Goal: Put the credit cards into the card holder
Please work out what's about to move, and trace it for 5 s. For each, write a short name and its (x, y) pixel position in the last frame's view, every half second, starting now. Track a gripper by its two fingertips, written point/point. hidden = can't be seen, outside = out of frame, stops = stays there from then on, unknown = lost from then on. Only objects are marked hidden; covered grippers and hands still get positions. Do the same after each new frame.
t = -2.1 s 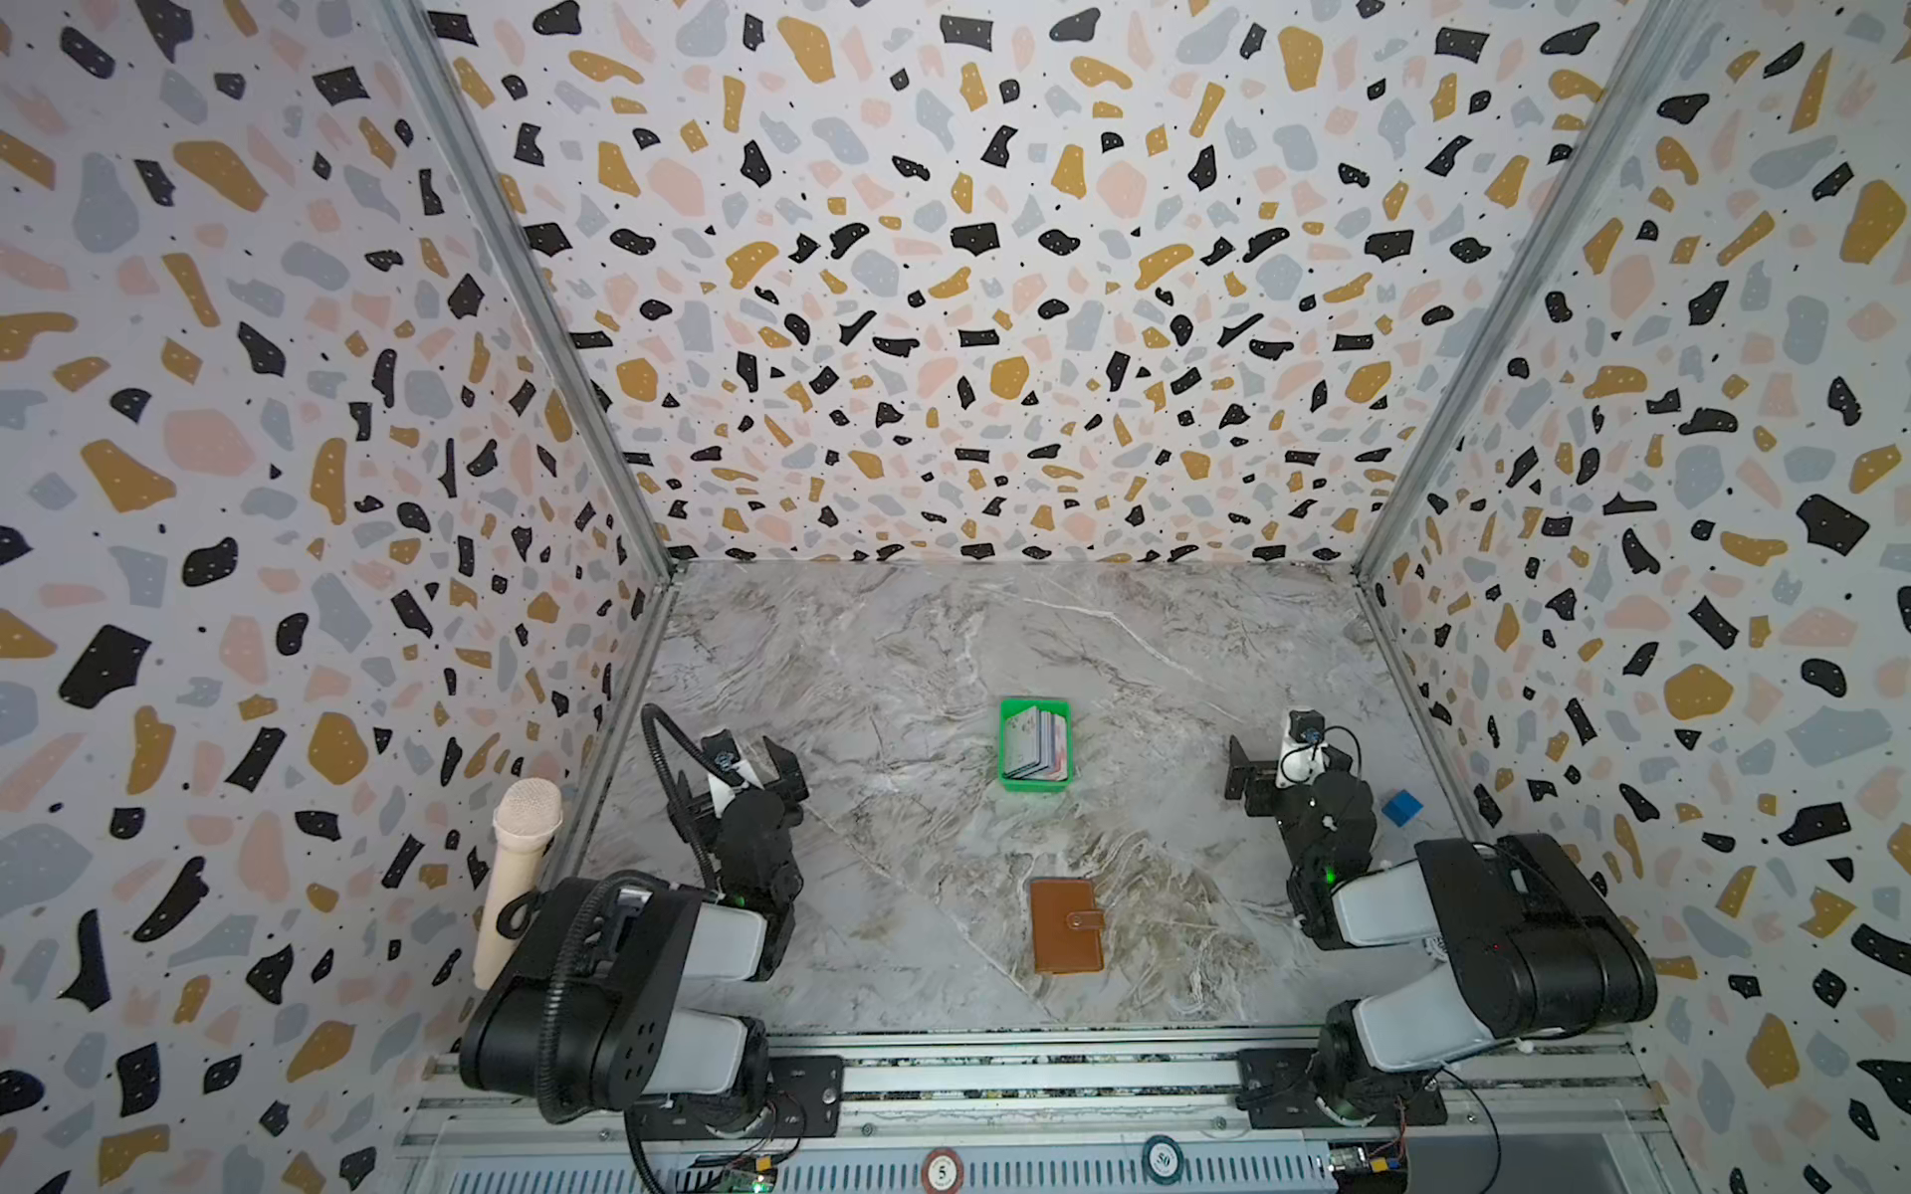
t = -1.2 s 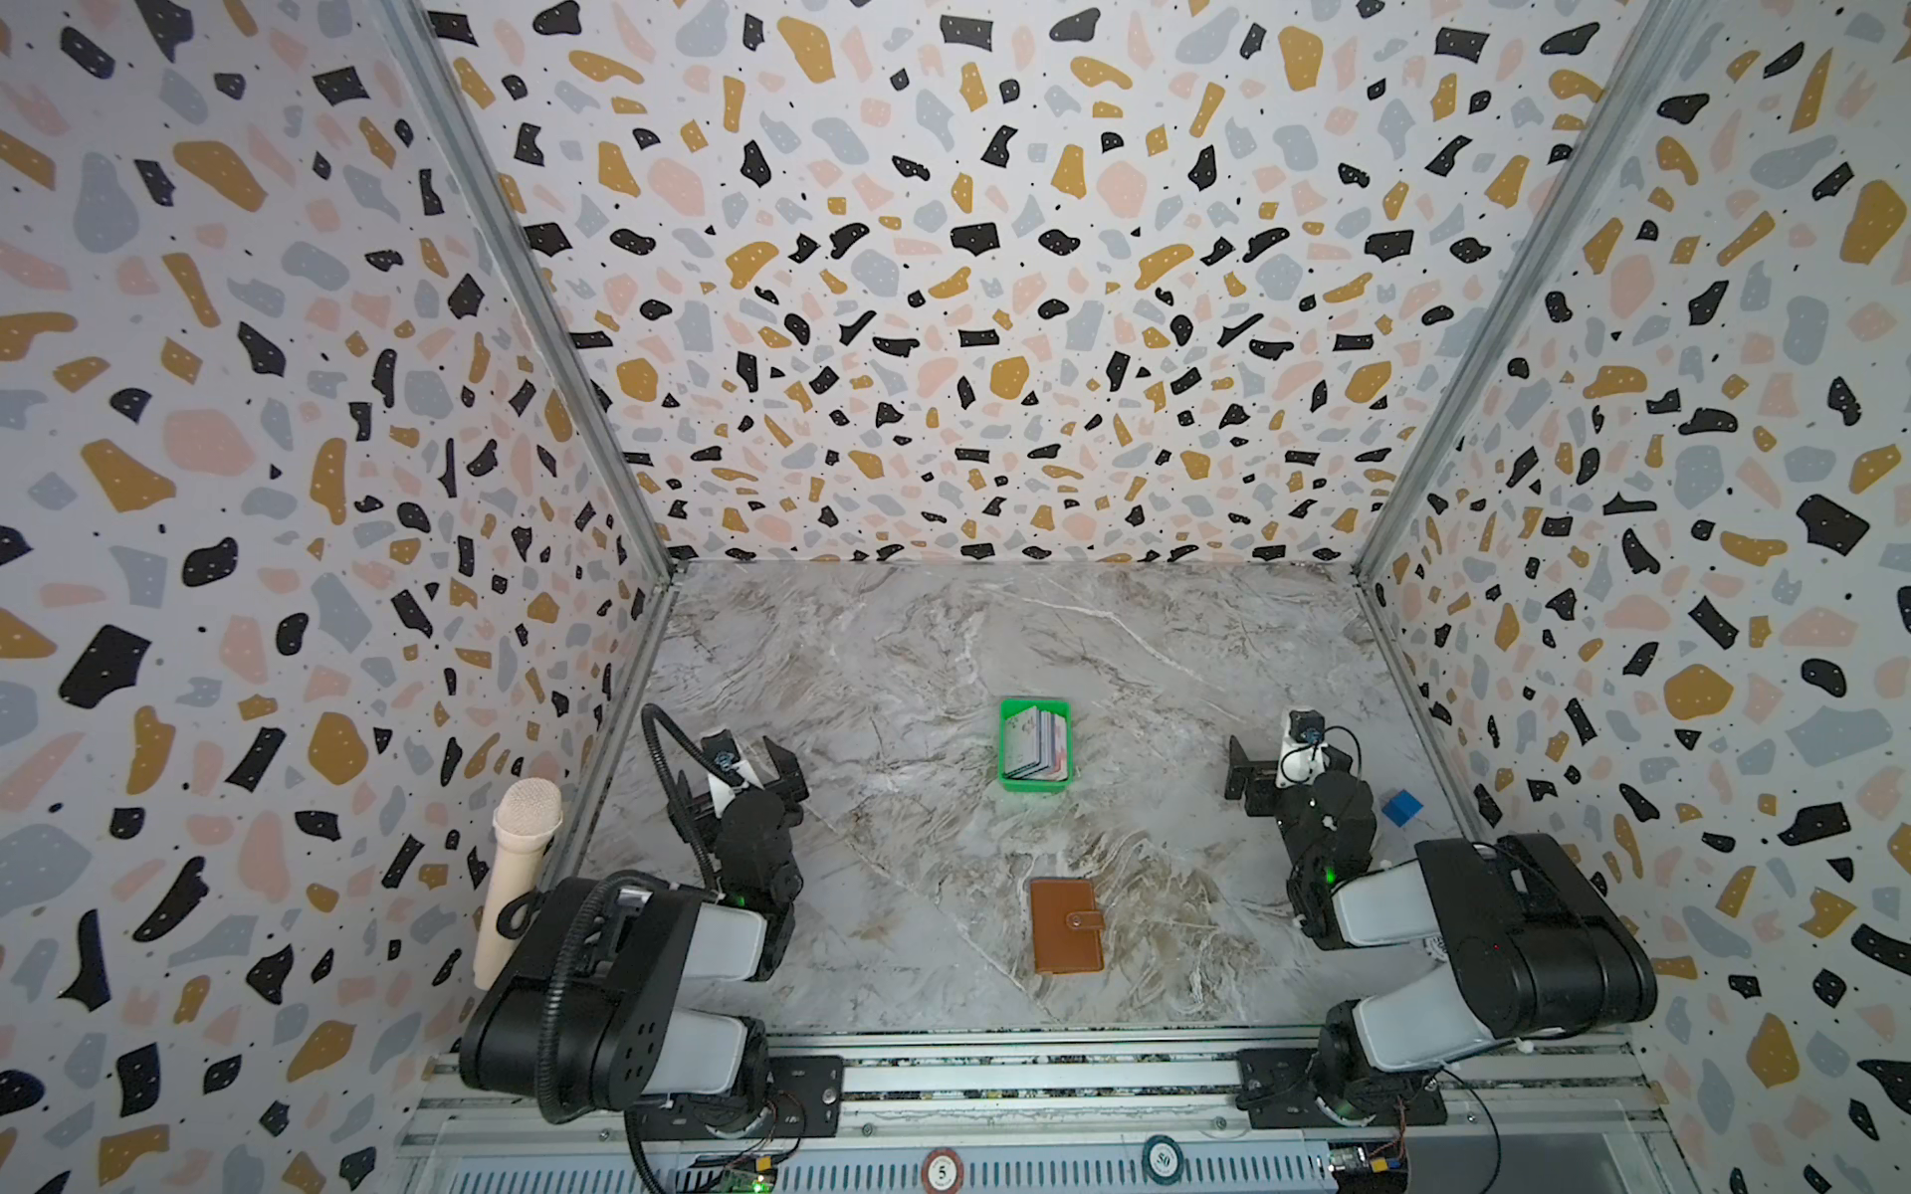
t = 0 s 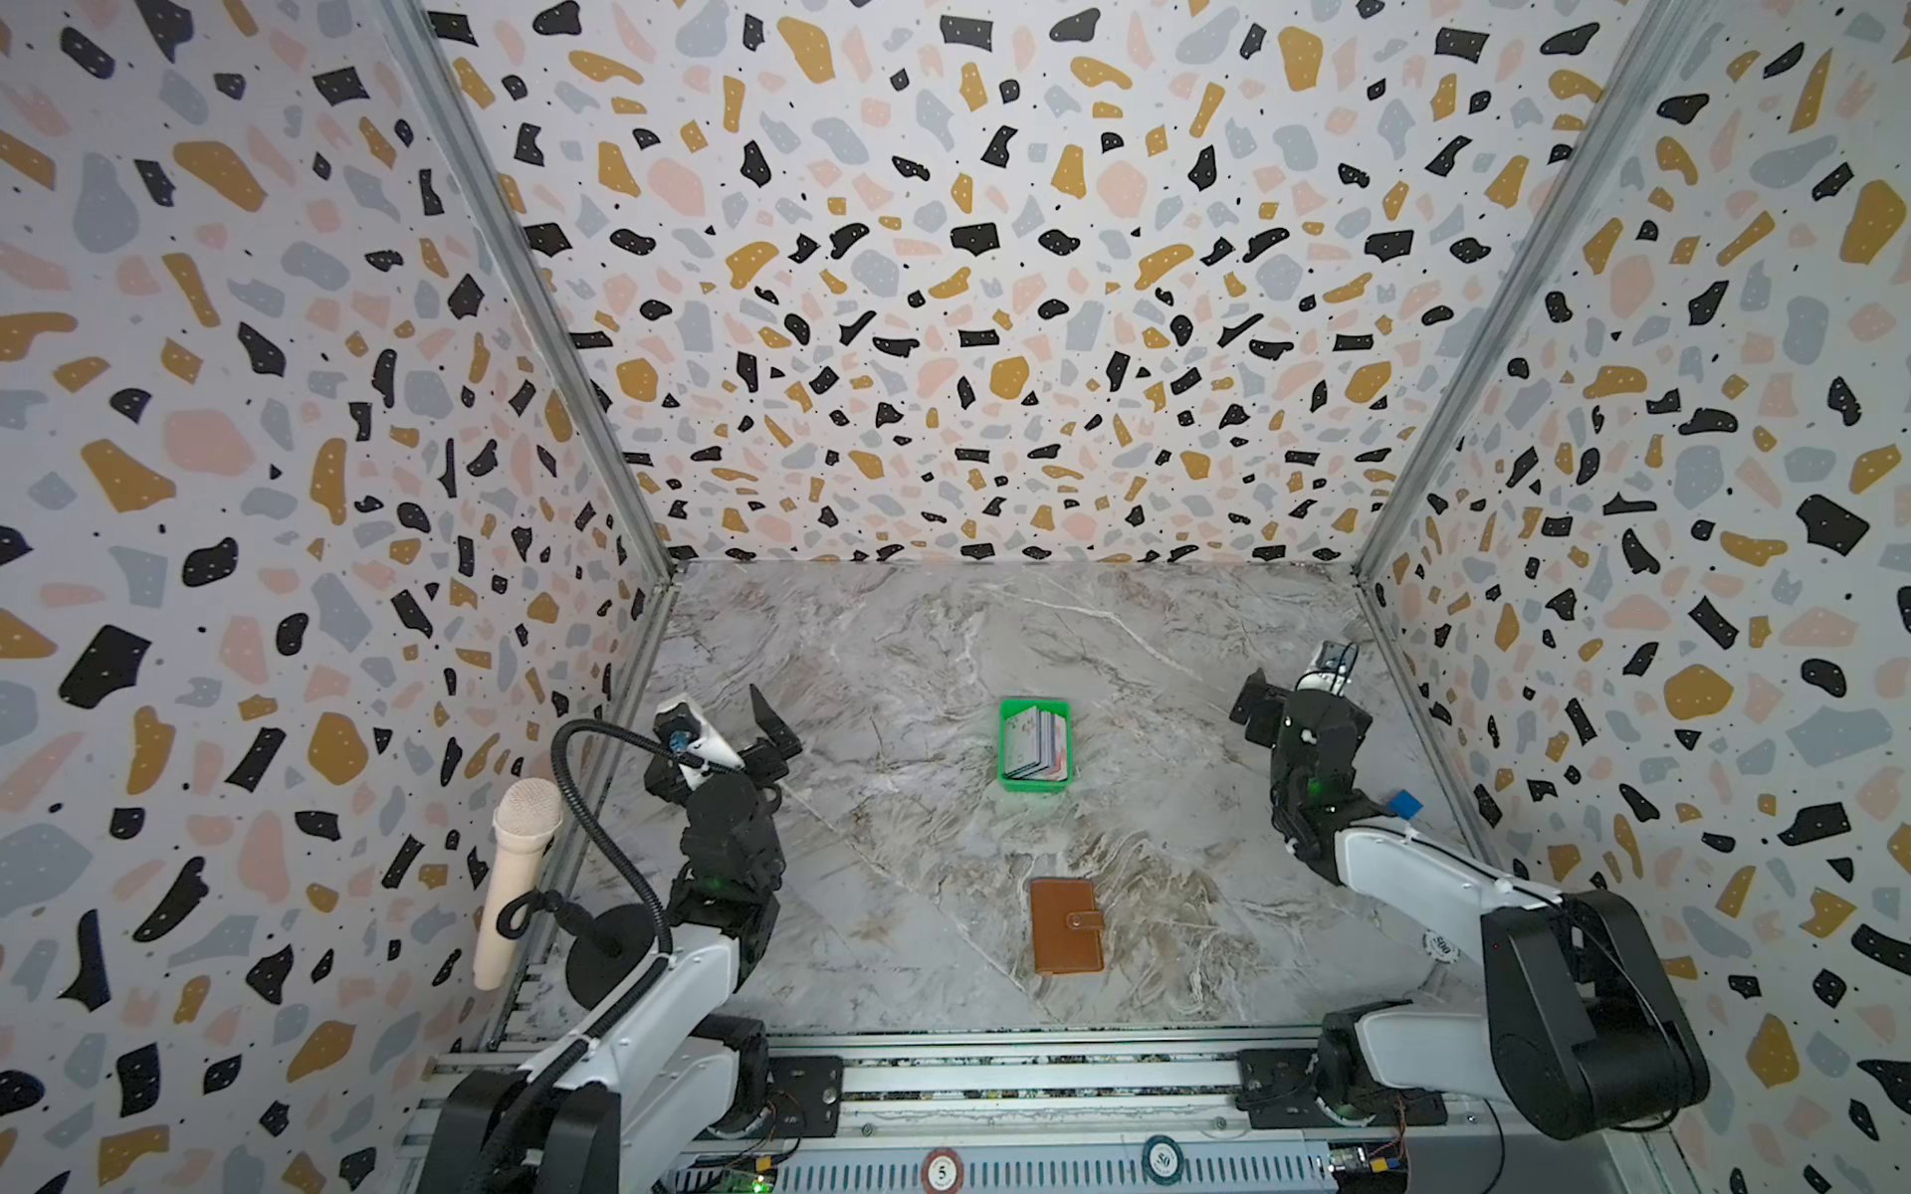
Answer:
brown leather card holder: (1066, 925) (1066, 925) (1066, 925) (1066, 925) (1065, 925) (1056, 895) (1037, 821) (1012, 773) stops
robot's left gripper: (673, 730)/(751, 691) (730, 693)/(767, 644) (872, 719)/(907, 690) (972, 845)/(1012, 841) (1018, 925)/(1053, 928) (1040, 930)/(1051, 932) (1017, 850)/(1019, 850) (998, 768)/(1000, 768) (991, 768)/(993, 768) (986, 774)/(988, 774) (989, 784)/(991, 784)
robot's right gripper: (1268, 671)/(1341, 699) (1200, 693)/(1256, 720) (1081, 733)/(1128, 745) (1072, 852)/(1105, 848) (1076, 920)/(1097, 913) (1073, 945)/(1090, 938) (1063, 866)/(1087, 856) (1020, 765)/(1065, 751) (1000, 762)/(1040, 749) (1004, 760)/(1004, 759) (1079, 749)/(1080, 749)

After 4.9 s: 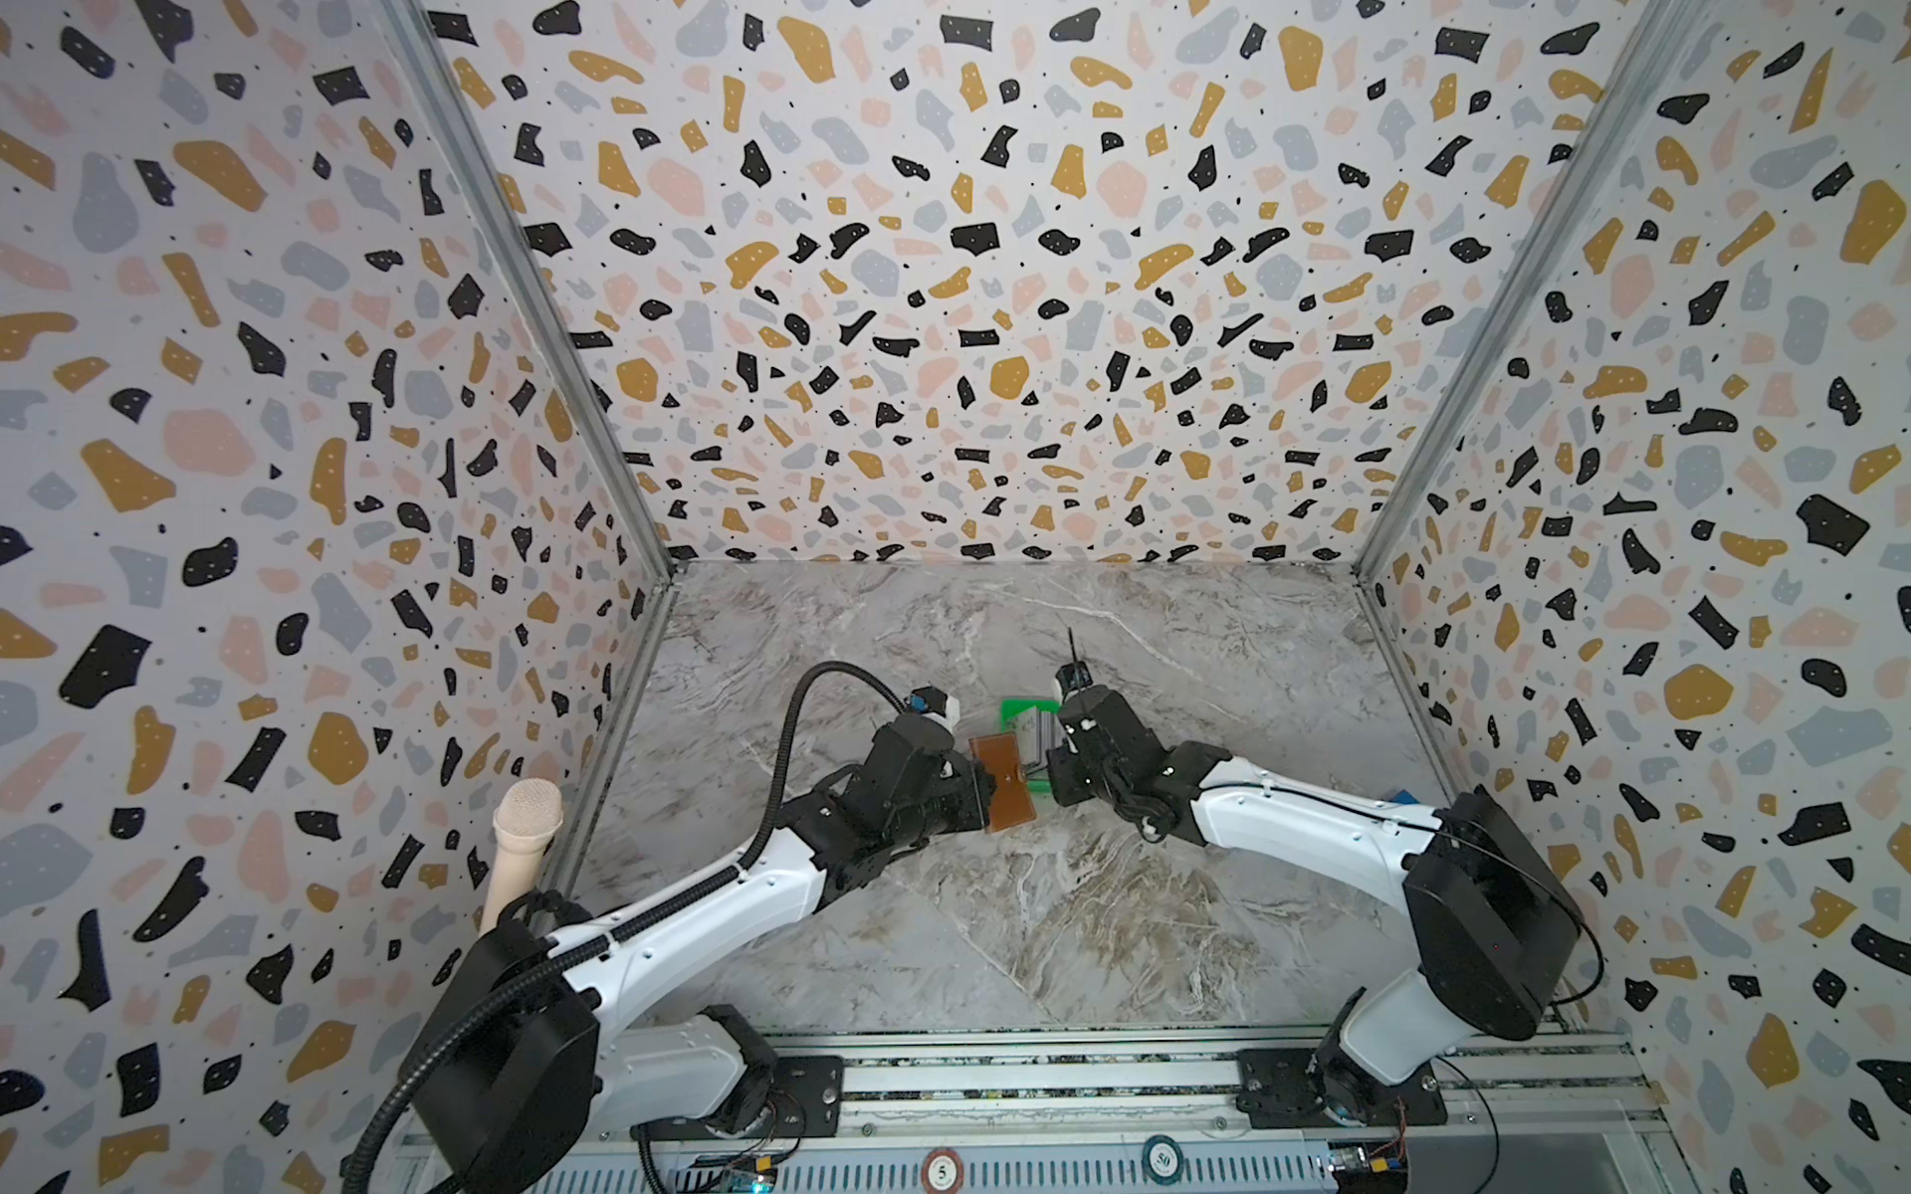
brown leather card holder: (1000, 779) (1014, 772) (1016, 772) (1018, 778) (1023, 857) (1032, 879) (1031, 879) (1027, 875) (1019, 875) stops
robot's left gripper: (990, 783)/(992, 782) (998, 773)/(1000, 773) (1000, 776)/(1002, 776) (1003, 783)/(1005, 782) (1007, 850)/(1009, 850) (996, 887)/(1013, 886) (991, 864)/(1017, 863) (990, 865)/(1021, 864) (990, 864)/(1023, 863) (977, 859)/(997, 859) (946, 886)/(965, 884)
robot's right gripper: (1057, 749)/(1057, 749) (1063, 727)/(1098, 713) (1025, 770)/(1053, 760) (1045, 761)/(1047, 761) (1068, 839)/(1070, 838) (1080, 866)/(1081, 866) (1083, 868)/(1084, 867) (1059, 853)/(1060, 852) (1040, 845)/(1041, 844) (1047, 848)/(1049, 847) (1096, 868)/(1098, 868)

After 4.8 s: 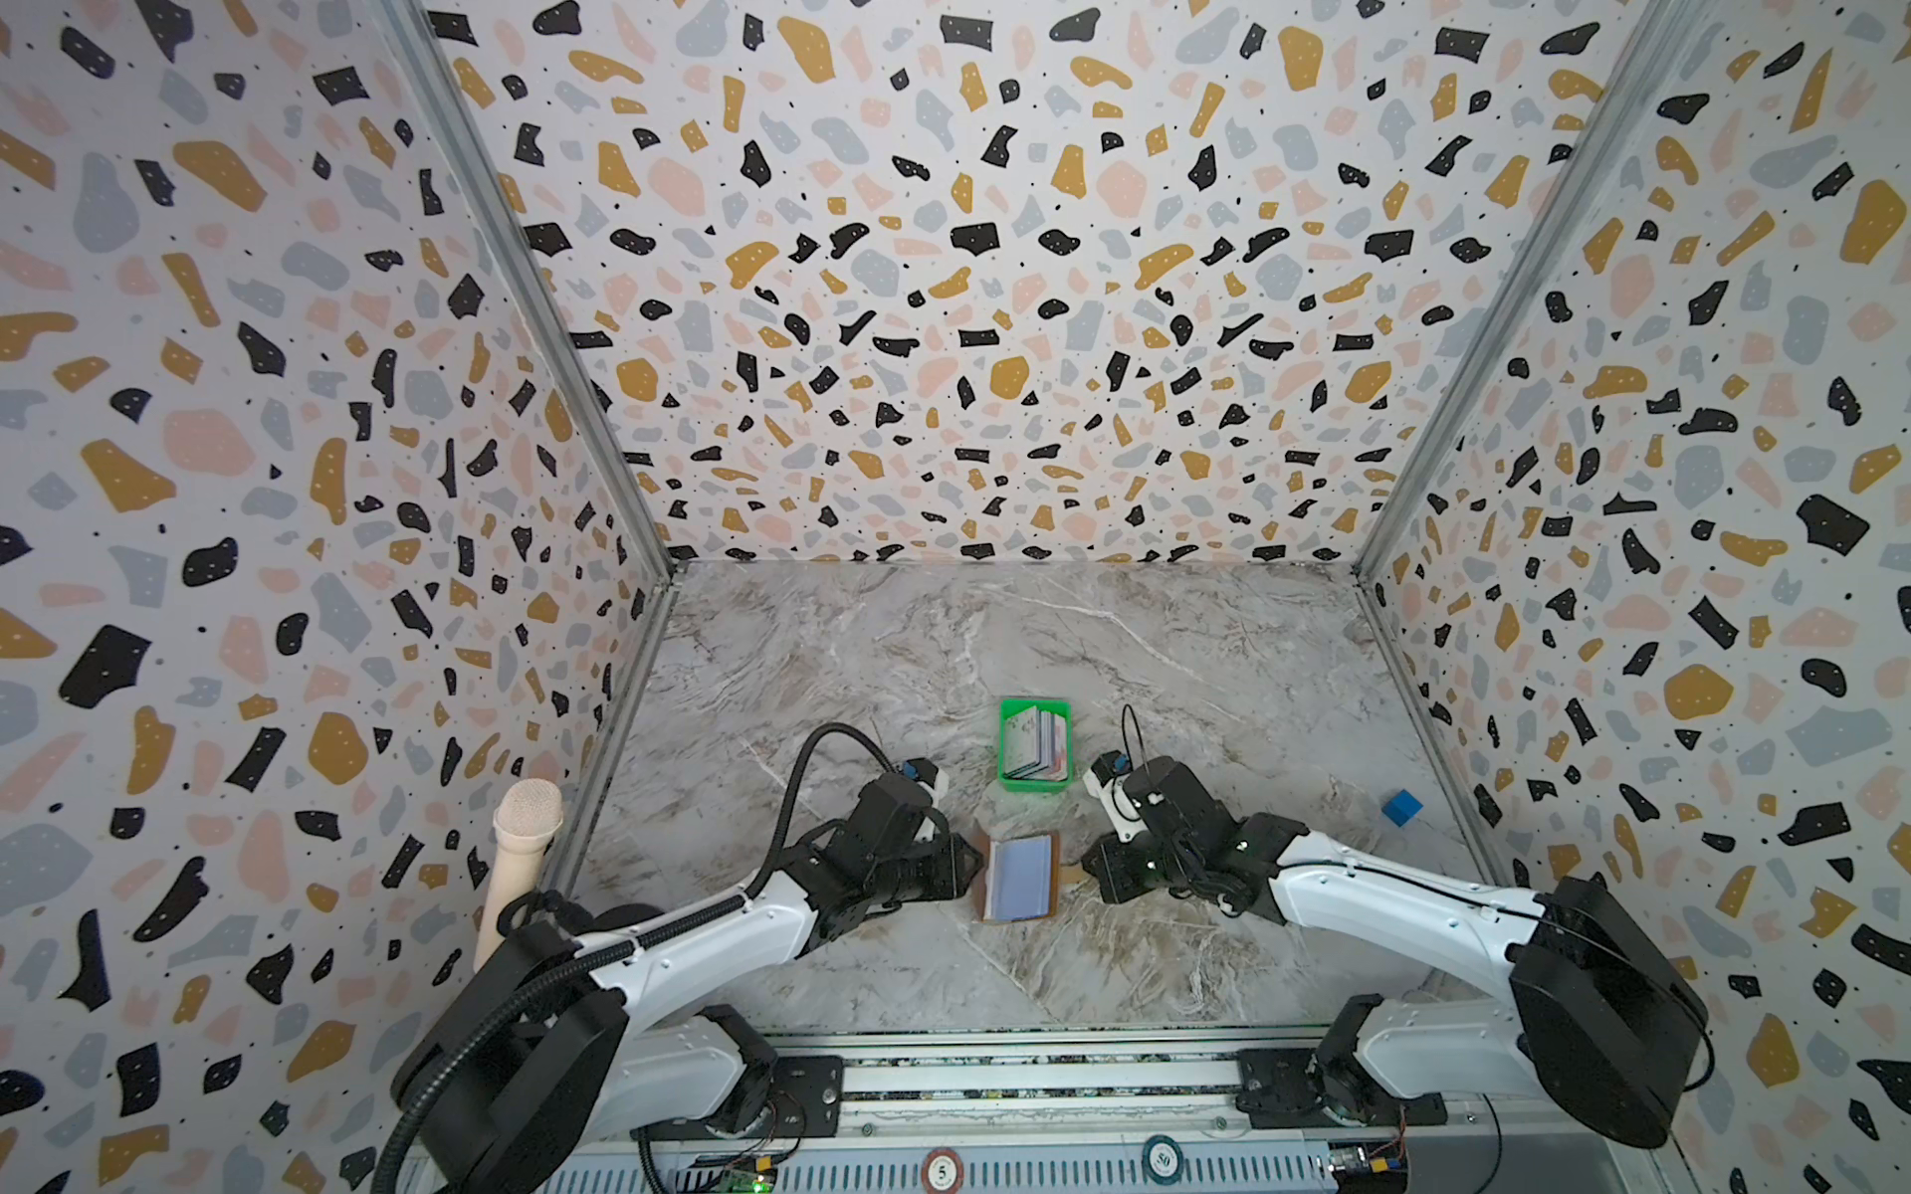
robot's left gripper: (961, 863)/(980, 861) (943, 895)/(962, 894) (948, 893)/(967, 891) (948, 901)/(964, 899) (949, 900)/(965, 898) (952, 845)/(958, 844) (981, 871)/(981, 871) (966, 892)/(966, 892) (970, 887)/(970, 887) (971, 900)/(971, 900) (971, 910)/(971, 910)
robot's right gripper: (1079, 859)/(1081, 859) (1092, 876)/(1109, 873) (1040, 850)/(1062, 839) (1041, 898)/(1063, 887) (998, 890)/(1016, 878) (998, 898)/(1014, 887) (998, 898)/(1014, 887) (1012, 862)/(1035, 849) (1022, 860)/(1047, 849) (1027, 871)/(1052, 860) (1040, 867)/(1070, 856)

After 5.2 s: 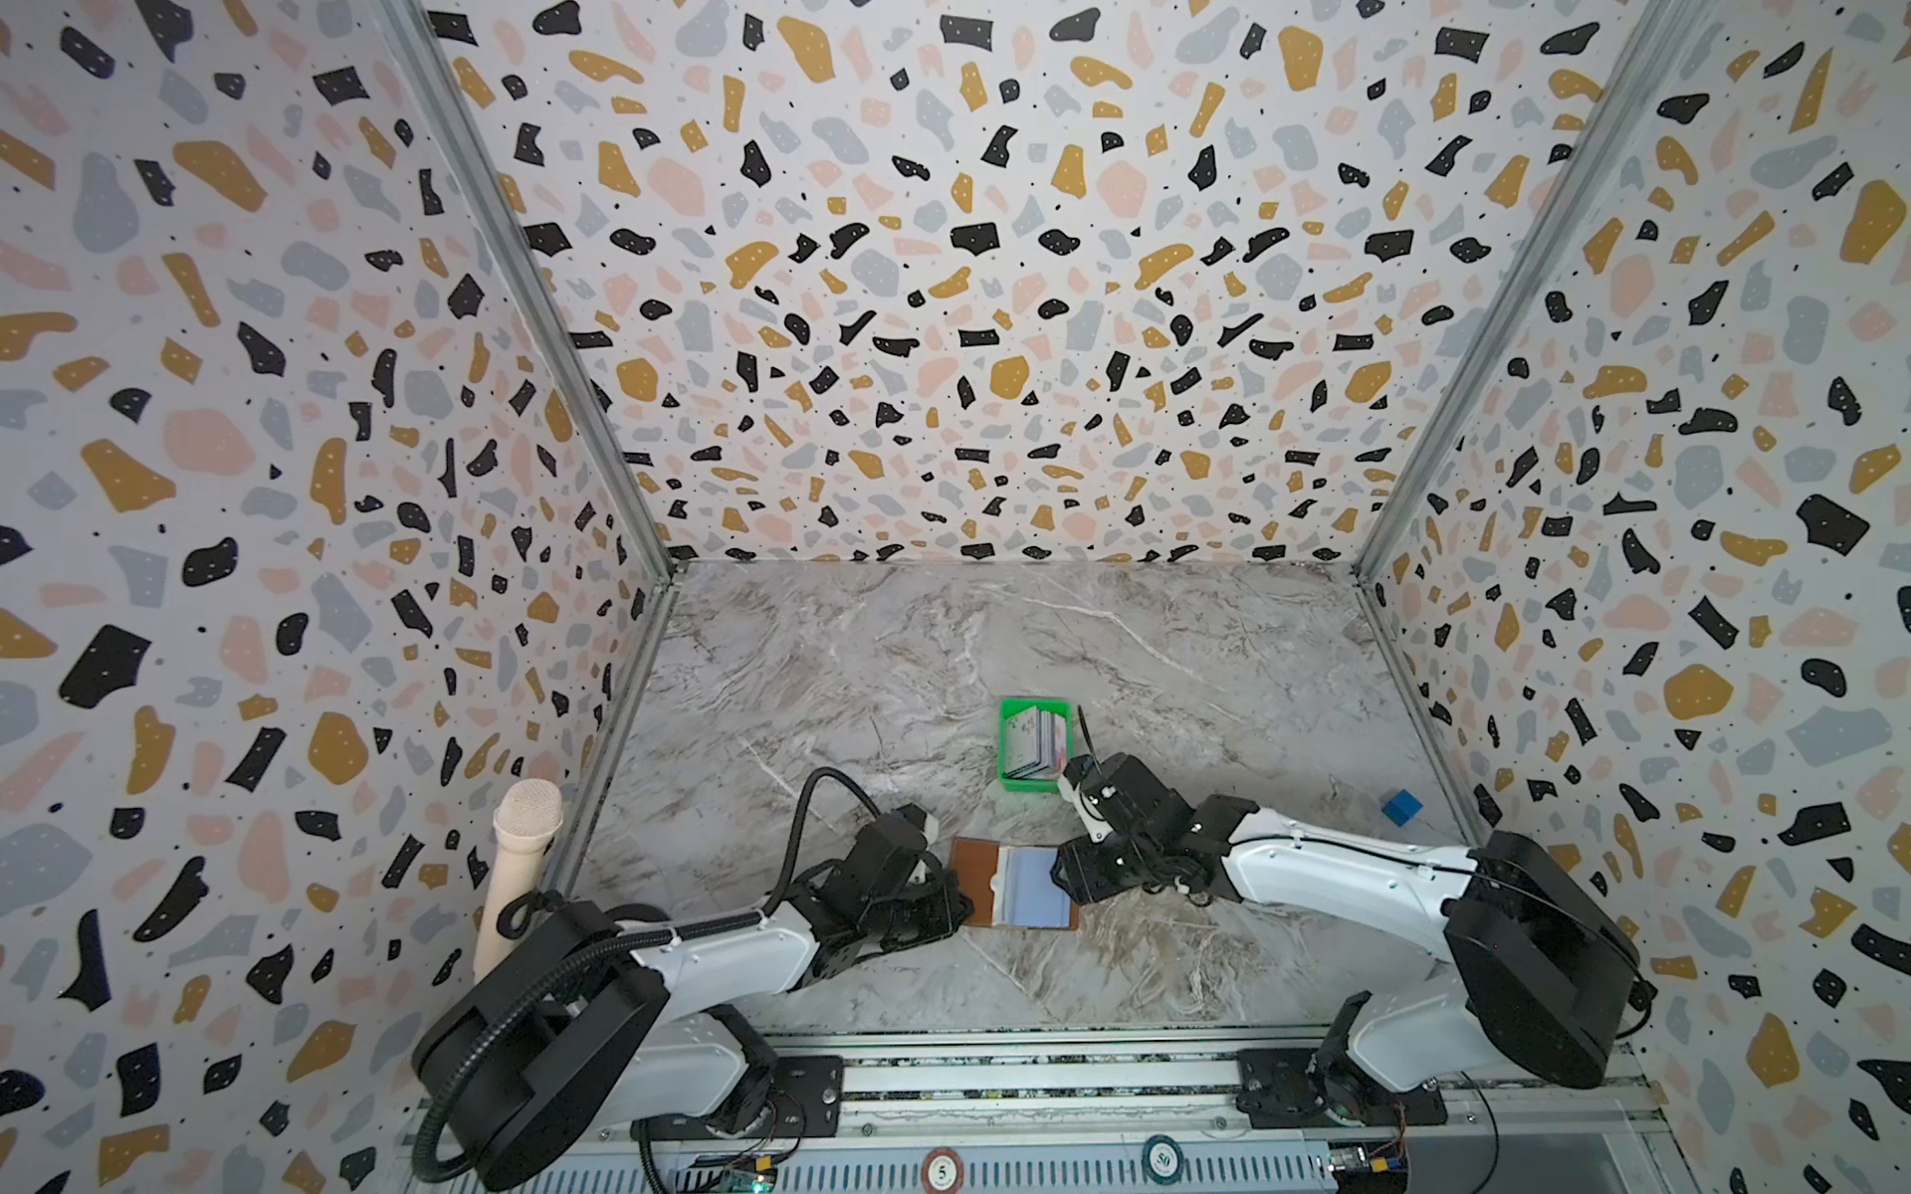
robot's right gripper: (1049, 871)/(1083, 861) (1069, 870)/(1077, 869) (1072, 832)/(1072, 832) (1081, 847)/(1081, 847) (1059, 816)/(1094, 814) (1014, 850)/(1046, 840) (1025, 860)/(1054, 852) (1013, 866)/(1039, 857) stops

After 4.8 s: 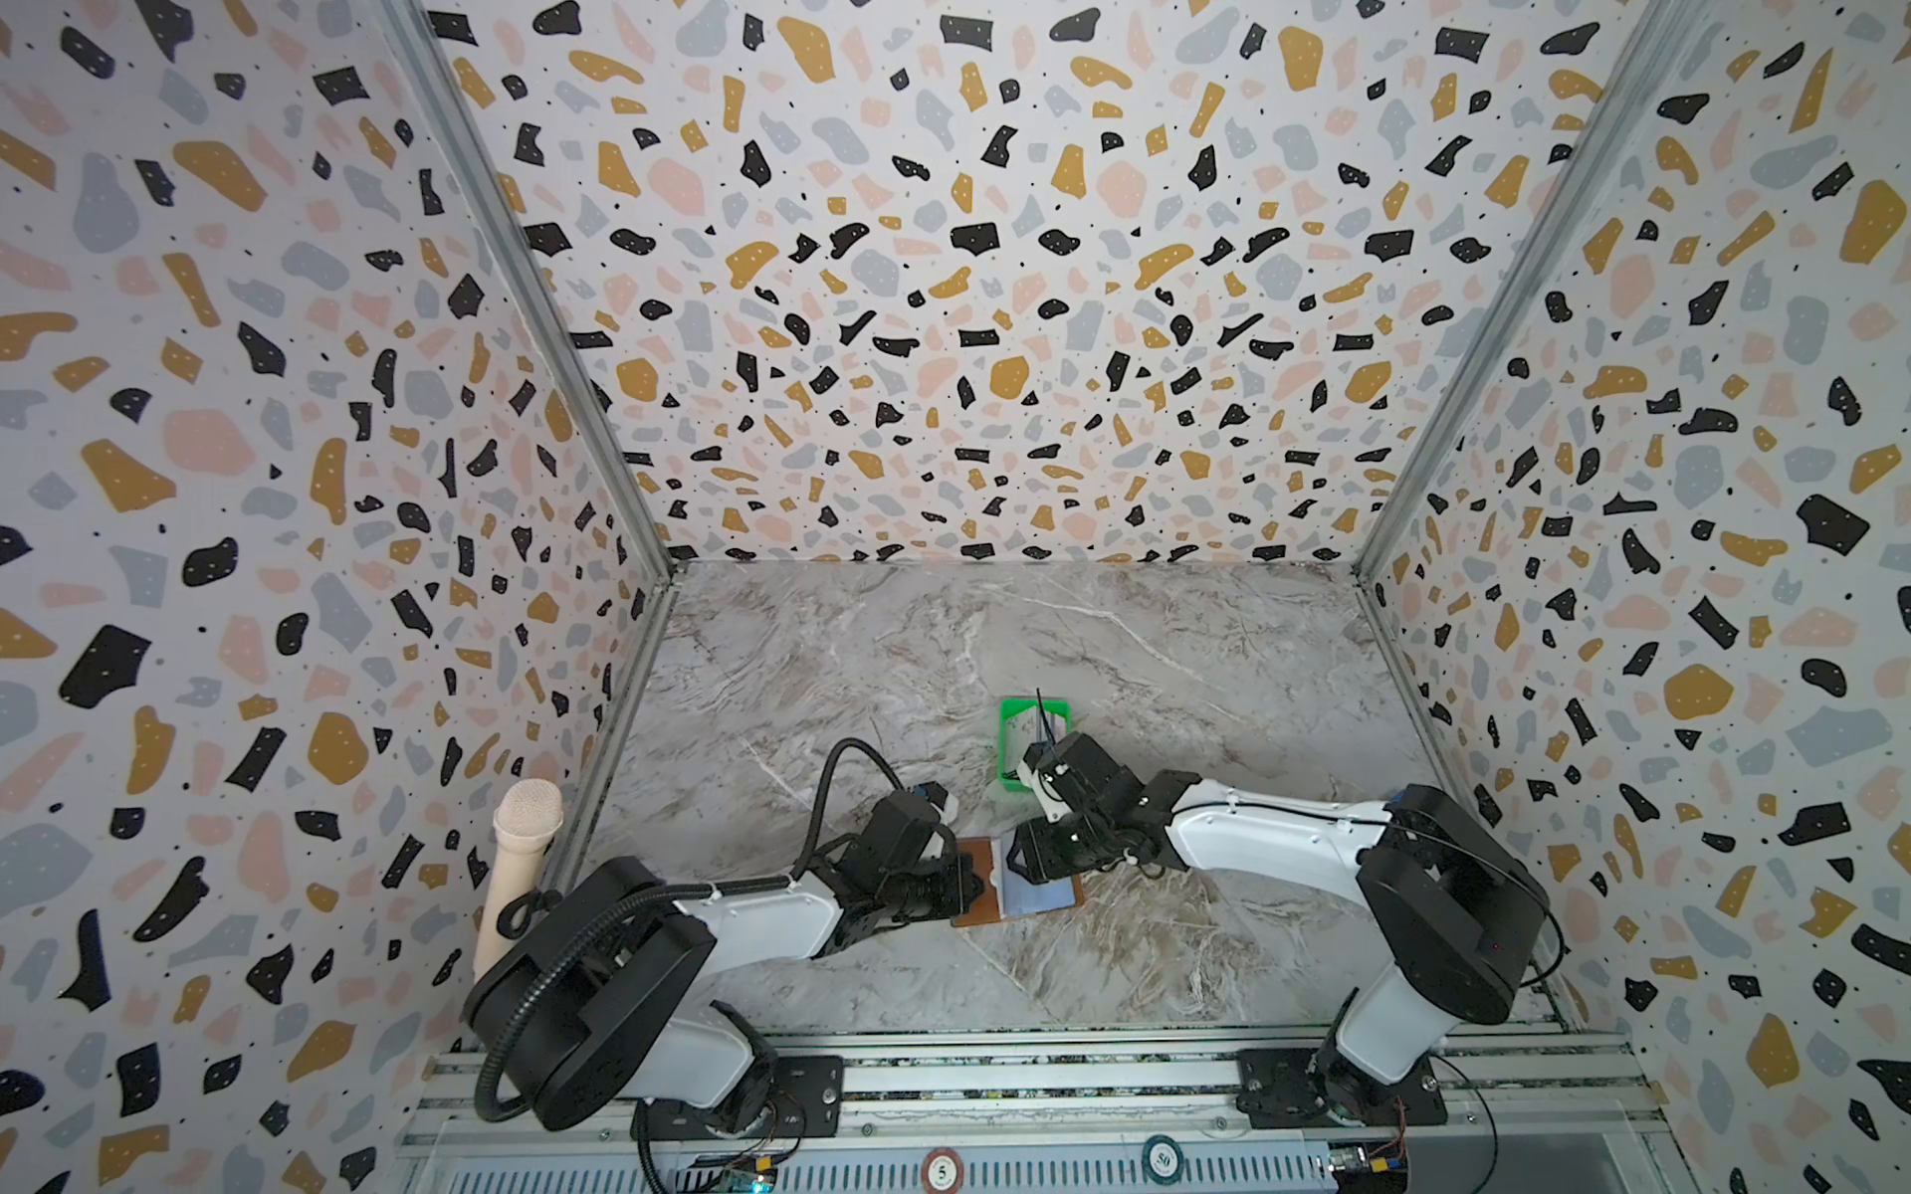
robot's left gripper: (982, 889)/(982, 889) (982, 889)/(982, 889) (982, 890)/(982, 890) (983, 890)/(983, 890) (986, 889)/(986, 889) (981, 879)/(981, 879) (979, 847)/(979, 847) (1003, 855)/(1003, 855) (998, 865)/(998, 865) (999, 857)/(999, 857) (970, 840)/(970, 840)
robot's right gripper: (1004, 860)/(1033, 855) (1013, 851)/(1048, 842) (1017, 862)/(1048, 852) (1006, 868)/(1035, 859) (994, 870)/(1022, 862) (980, 880)/(1007, 871) (977, 883)/(1003, 874) (976, 889)/(1003, 879) (988, 868)/(1008, 860) (1023, 884)/(1036, 880) (993, 869)/(1008, 862)

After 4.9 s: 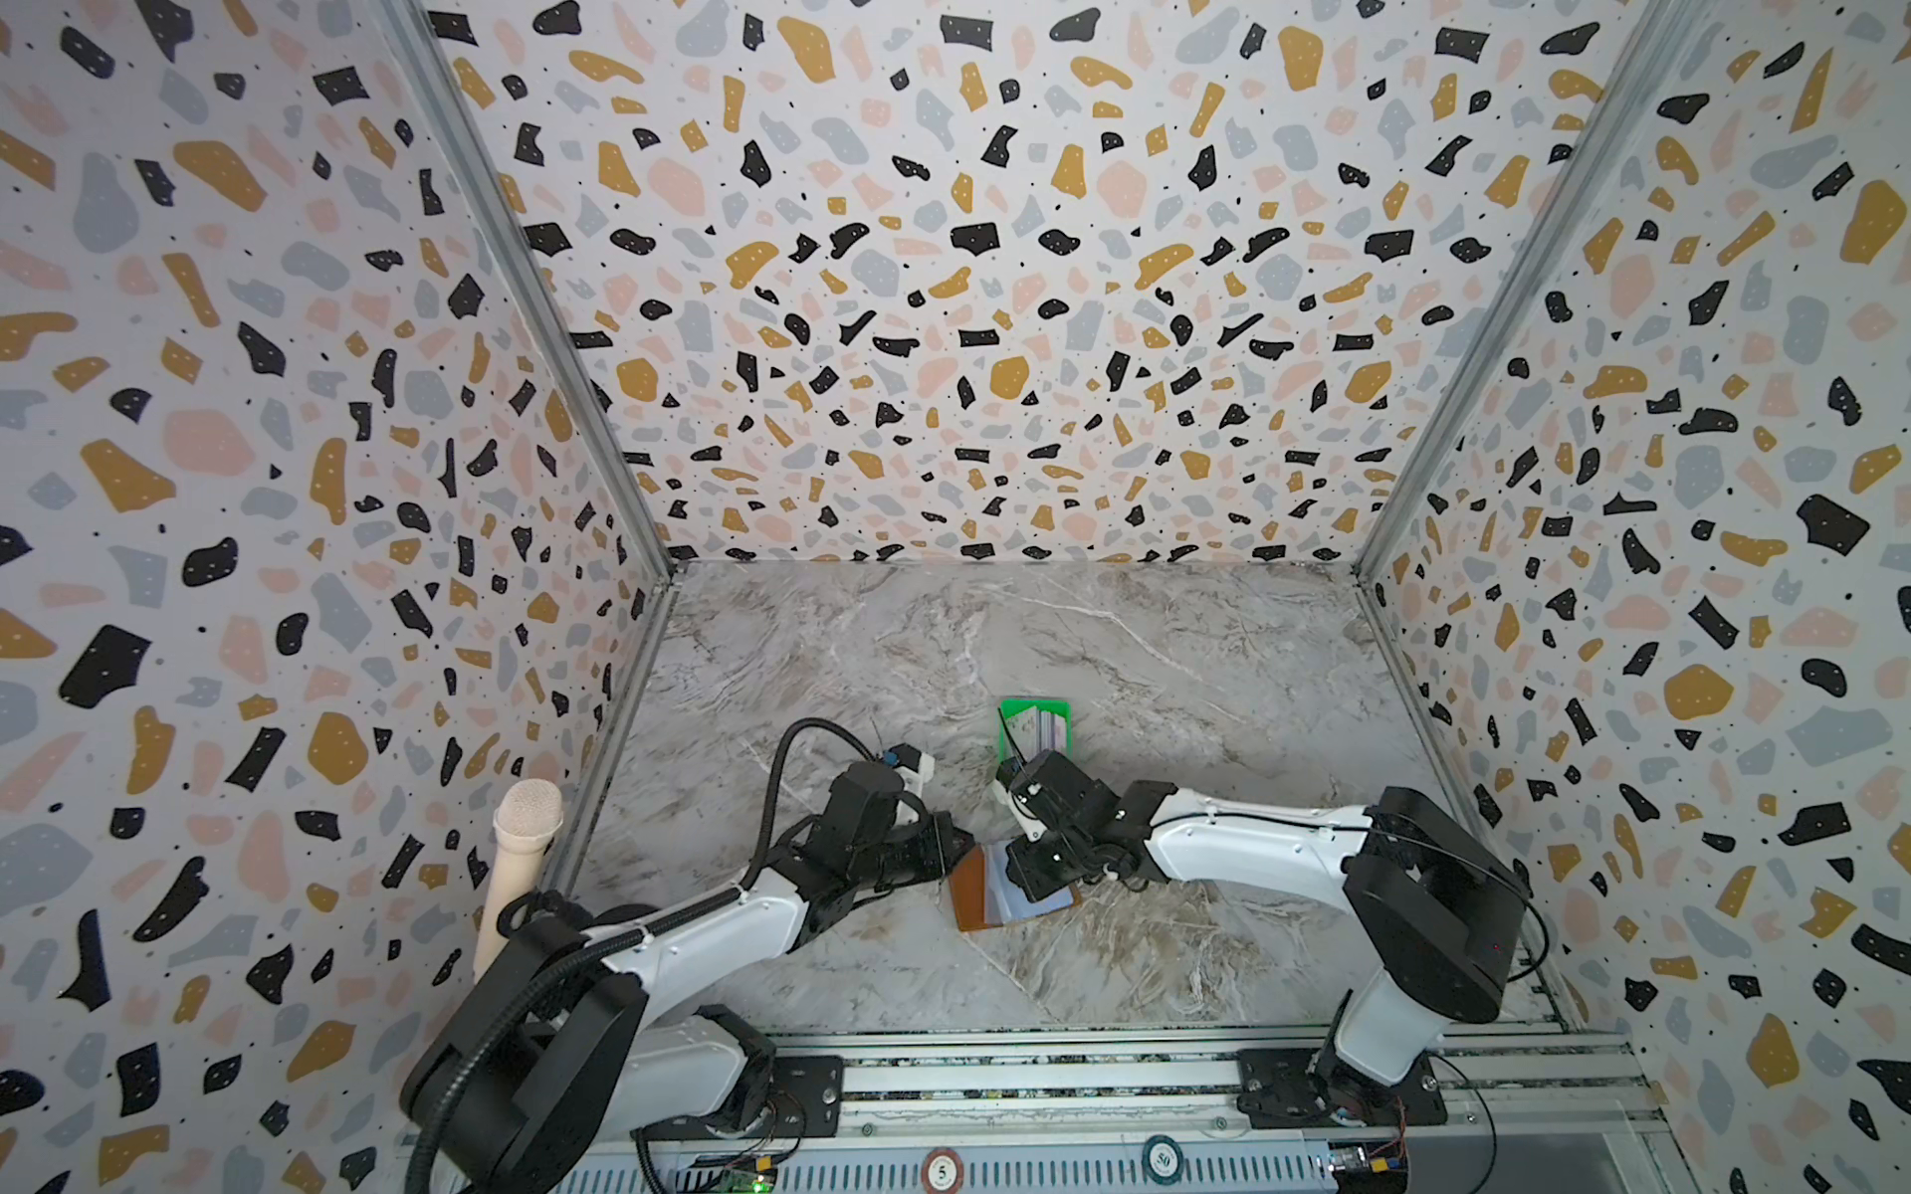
green tray with credit cards: (1036, 743) (1036, 743) (1036, 743) (1036, 743) (1036, 743) (1036, 743) (1036, 743) (1048, 742) (1057, 740) (1062, 740) (1084, 740)
robot's left gripper: (973, 844)/(973, 844) (963, 854)/(963, 854) (964, 889)/(964, 889) (974, 870)/(974, 870) (977, 857)/(977, 857) (961, 815)/(974, 812) (947, 811)/(965, 807) stops
robot's right gripper: (1003, 874)/(1018, 867) (966, 884)/(981, 874) (1015, 864)/(1032, 857) (1045, 884)/(1063, 878) (1037, 855)/(1068, 846) (1052, 740)/(1096, 734) (1028, 734)/(1087, 730) (1012, 735)/(1070, 731) (1046, 734)/(1086, 726) (1047, 734)/(1099, 721) (1073, 726)/(1129, 714)

